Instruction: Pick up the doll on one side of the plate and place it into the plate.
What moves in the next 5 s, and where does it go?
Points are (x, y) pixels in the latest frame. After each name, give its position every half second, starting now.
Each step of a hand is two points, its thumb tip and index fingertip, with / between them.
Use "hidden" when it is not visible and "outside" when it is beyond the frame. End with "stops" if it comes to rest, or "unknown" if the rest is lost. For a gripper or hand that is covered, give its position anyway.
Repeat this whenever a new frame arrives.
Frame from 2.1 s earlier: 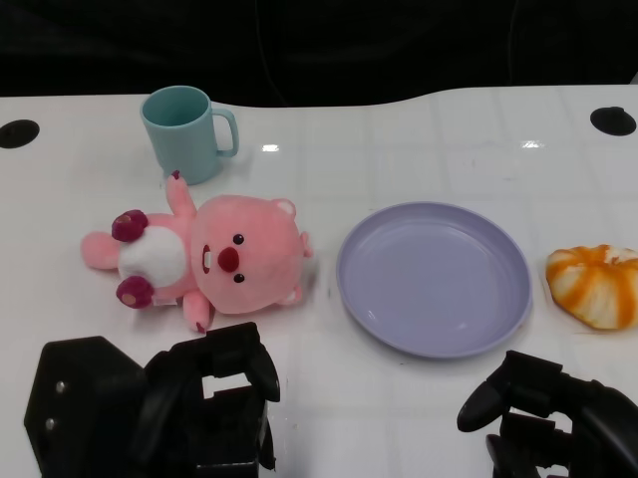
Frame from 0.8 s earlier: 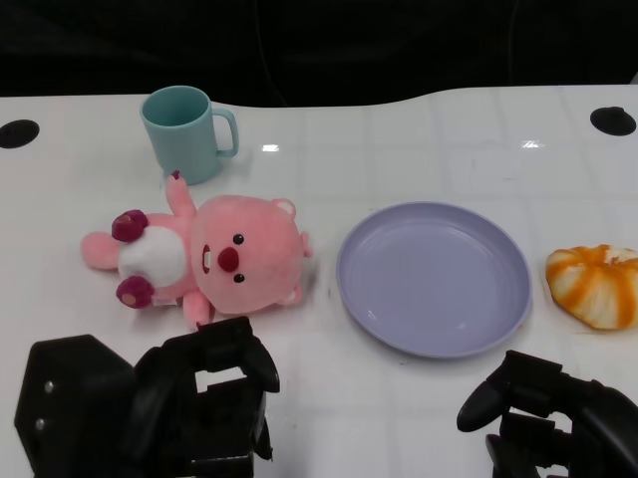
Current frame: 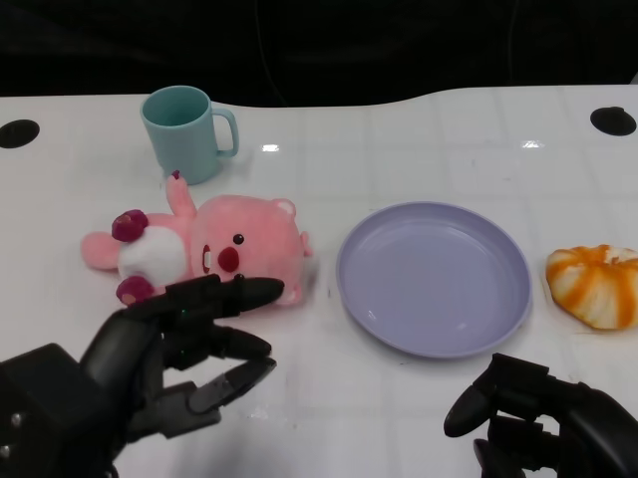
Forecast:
pink plush doll: (207, 254) (207, 254) (207, 254) (207, 254) (207, 251) (211, 243) (215, 246) (217, 255) (219, 265) (243, 259) (281, 241)
left robot hand: (274, 362)/(282, 288) (237, 352)/(236, 230) (197, 315)/(201, 176) (182, 307)/(195, 196) (178, 291)/(190, 205) (184, 278)/(194, 209) (188, 278)/(196, 217) (190, 284)/(195, 226) (193, 290)/(195, 235) (216, 283)/(221, 224) (253, 268)/(263, 200)
right robot hand: (477, 442)/(448, 432) (477, 443)/(447, 433) (478, 444)/(448, 434) (479, 450)/(450, 440) (479, 453)/(450, 442) stops

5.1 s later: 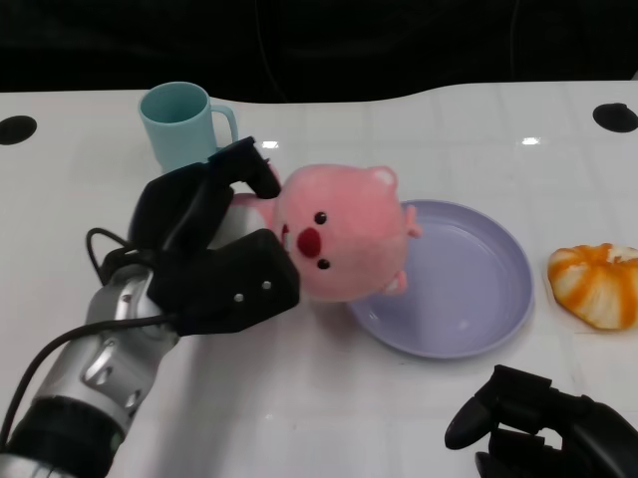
pink plush doll: (289, 238) (383, 239) (436, 256) (438, 265) (431, 267) stops
left robot hand: (260, 265)/(271, 195) (352, 264)/(362, 194) (404, 278)/(415, 208) (413, 285)/(434, 185) (394, 280)/(418, 140) (368, 314)/(385, 188) (342, 358)/(348, 257) (315, 402)/(312, 326) (291, 441)/(278, 368) (280, 458)/(271, 382) (276, 456)/(268, 381)
right robot hand: (477, 455)/(449, 445) (474, 462)/(445, 452) (467, 466)/(437, 457) (468, 467)/(438, 458) (469, 466)/(439, 457) (472, 466)/(442, 457) (474, 465)/(446, 457) (477, 465)/(449, 456) (477, 464)/(449, 455) (479, 462)/(451, 453) (482, 457)/(455, 447)

